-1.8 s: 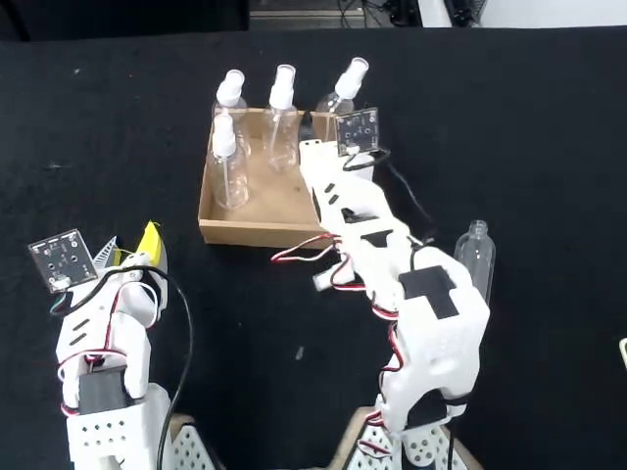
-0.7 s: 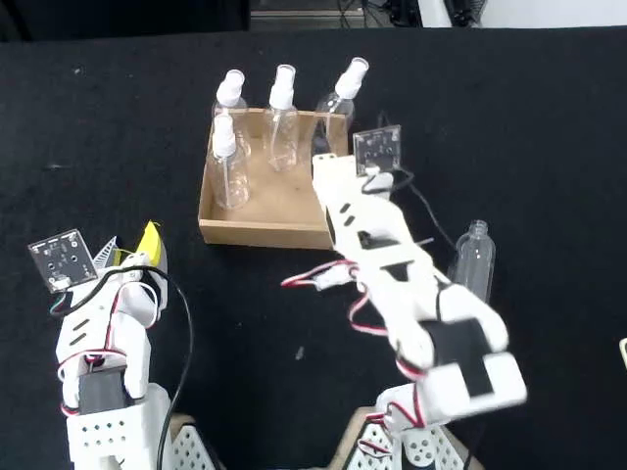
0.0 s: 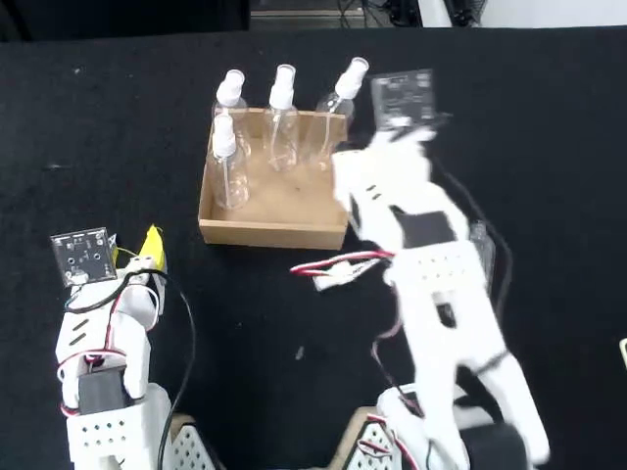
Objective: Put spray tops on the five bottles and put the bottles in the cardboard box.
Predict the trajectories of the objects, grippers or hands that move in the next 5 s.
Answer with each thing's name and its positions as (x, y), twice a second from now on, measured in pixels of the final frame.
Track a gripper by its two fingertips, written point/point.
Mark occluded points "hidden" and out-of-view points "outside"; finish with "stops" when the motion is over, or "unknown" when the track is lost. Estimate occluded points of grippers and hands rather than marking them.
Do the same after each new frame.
clear bottle with white spray top: (335, 117) (335, 117) (335, 117) (335, 117) (334, 118) (328, 120) (316, 127) stops
right gripper: (341, 143)/(374, 133) (306, 157)/(325, 151) (305, 160)/(323, 155) (305, 164)/(322, 158) (307, 164)/(323, 159) (308, 168)/(324, 163) (308, 168)/(324, 163) (307, 155)/(325, 149) (406, 135)/(439, 132) (450, 210)/(500, 213) (466, 246)/(518, 251)

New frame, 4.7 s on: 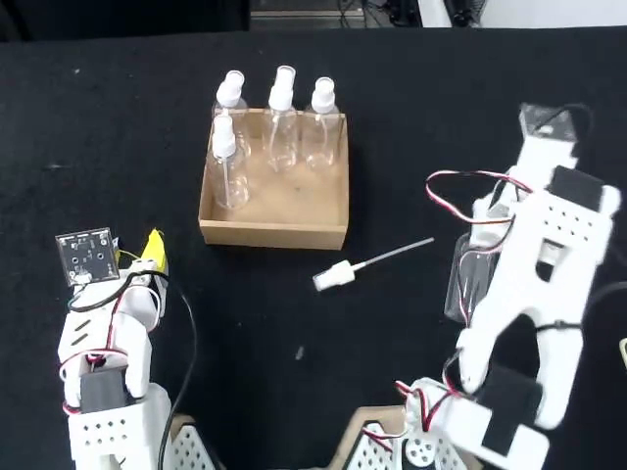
clear plastic bottle: (471, 273) (473, 269) (474, 265) (501, 215) (535, 224) (573, 258) (573, 258) (570, 257) (567, 255) (562, 255) (556, 252)
white spray top with tube: (361, 265) (361, 265) (361, 265) (361, 265) (361, 265) (361, 265) (361, 265) (296, 284) (216, 308) (188, 327) (186, 327)
left gripper: (119, 238)/(156, 229) (118, 240)/(156, 232) (118, 243)/(156, 234) (147, 260)/(184, 253) (284, 305)/(304, 333) (333, 271)/(352, 304) (334, 266)/(347, 292) (267, 284)/(277, 307) (184, 308)/(192, 329) (145, 312)/(158, 328) (130, 293)/(176, 288)
right gripper: (468, 240)/(524, 245) (464, 250)/(514, 255) (460, 260)/(503, 265) (485, 209)/(526, 212) (518, 215)/(559, 223) (555, 250)/(597, 259) (555, 250)/(597, 260) (553, 249)/(594, 259) (549, 247)/(590, 257) (545, 247)/(586, 257) (538, 244)/(579, 254)

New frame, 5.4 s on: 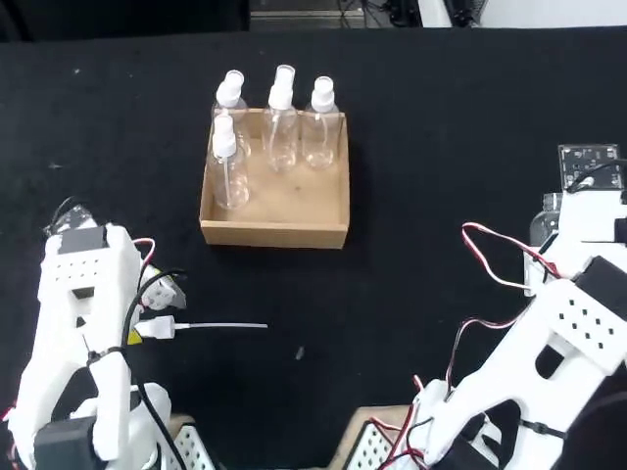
clear plastic bottle: (546, 247) (546, 247) (546, 247) (537, 242) (536, 241) (537, 241) (523, 237) (458, 220) (393, 203) (341, 201) (343, 207)
white spray top with tube: (186, 327) (176, 305) (167, 283) (174, 267) (174, 268) (174, 268) (170, 261) (147, 224) (124, 187) (127, 132) (247, 61)
left gripper: (143, 342)/(182, 306) (142, 303)/(172, 278) (140, 265)/(161, 250) (148, 248)/(176, 235) (121, 257)/(177, 232) (131, 255)/(184, 235) (137, 253)/(188, 239) (120, 203)/(161, 192) (102, 153)/(135, 145) (110, 88)/(147, 79) (216, 12)/(268, 6)
right gripper: (528, 239)/(569, 248) (528, 239)/(569, 248) (528, 239)/(569, 248) (520, 234)/(561, 243) (518, 233)/(560, 242) (519, 233)/(560, 242) (504, 230)/(547, 237) (433, 215)/(482, 214) (363, 201)/(418, 191) (310, 196)/(366, 181) (311, 199)/(369, 187)

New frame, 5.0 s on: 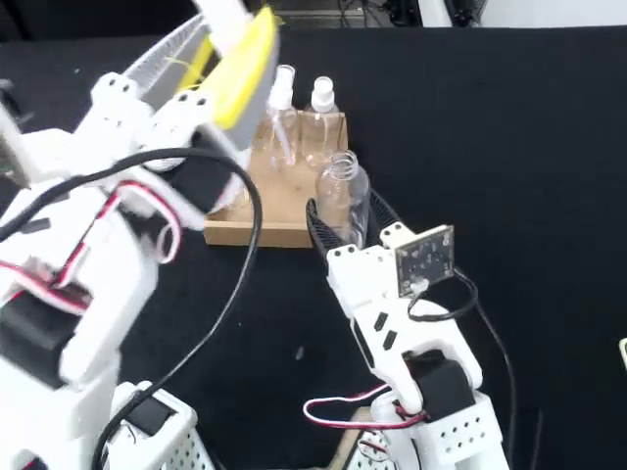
clear plastic bottle: (343, 207) (343, 210) (344, 210) (345, 210) (344, 210) (343, 210) (360, 208) (389, 205) (417, 201) (455, 204) (495, 209)
white spray top with tube: (247, 61) (315, 67) (322, 71) (325, 74) (324, 72) (324, 73) (348, 93) (385, 123) (422, 153) (464, 166) (508, 176)
left gripper: (216, 12)/(268, 6) (292, 17)/(344, 19) (297, 23)/(350, 28) (300, 27)/(354, 33) (301, 25)/(355, 31) (304, 26)/(357, 33) (279, 45)/(333, 53) (237, 73)/(293, 82) (195, 101)/(252, 112) (169, 123)/(223, 129) (146, 143)/(196, 143)
right gripper: (311, 199)/(369, 187) (311, 202)/(369, 190) (312, 202)/(371, 190) (312, 202)/(371, 190) (311, 202)/(370, 190) (311, 202)/(369, 190) (328, 196)/(387, 188) (358, 187)/(417, 184) (387, 178)/(447, 181) (429, 179)/(485, 188) (474, 183)/(527, 197)

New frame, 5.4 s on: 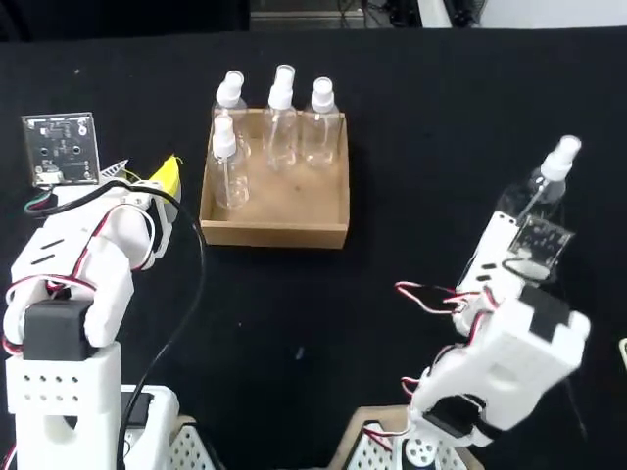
clear plastic bottle: (527, 212) (520, 221) (521, 222) (525, 221) (528, 220) (528, 221) (530, 221) (532, 216) (504, 199) (431, 175) (357, 151)
white spray top with tube: (544, 184) (537, 195) (539, 197) (543, 197) (547, 195) (548, 196) (550, 197) (552, 193) (521, 175) (442, 148) (364, 121)
left gripper: (128, 160)/(174, 155) (128, 160)/(174, 155) (128, 160)/(174, 155) (128, 160)/(174, 155) (128, 160)/(174, 155) (128, 160)/(174, 155) (128, 160)/(174, 155) (128, 161)/(174, 156) (131, 171)/(175, 166) (139, 192)/(180, 187) (146, 213)/(185, 208)
right gripper: (510, 186)/(559, 205) (506, 191)/(555, 212) (507, 191)/(557, 214) (510, 189)/(564, 211) (518, 180)/(576, 201) (526, 171)/(583, 192) (526, 176)/(580, 196) (526, 179)/(575, 199) (495, 164)/(542, 180) (413, 143)/(463, 147) (331, 123)/(384, 115)

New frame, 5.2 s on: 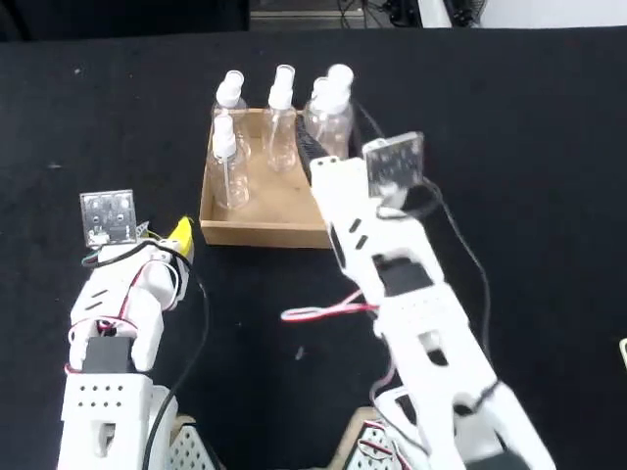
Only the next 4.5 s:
clear plastic bottle: (327, 142) (321, 154) (315, 166) (308, 174) (301, 179) (298, 182) (300, 182) (302, 183) (305, 186) (305, 190)
white spray top with tube: (332, 110) (324, 123) (316, 137) (308, 146) (300, 152) (297, 155) (300, 155) (304, 156) (307, 161) (306, 165)
left gripper: (149, 221)/(187, 216) (165, 229)/(202, 224) (182, 236)/(217, 232) (188, 239)/(222, 235) stops
right gripper: (298, 115)/(353, 102) (293, 128)/(342, 116) (287, 142)/(332, 130) (281, 151)/(323, 138) (274, 156)/(315, 142) (271, 159)/(311, 144) (274, 159)/(315, 145) (278, 160)/(321, 145) (280, 164)/(324, 147) (277, 164)/(326, 147)

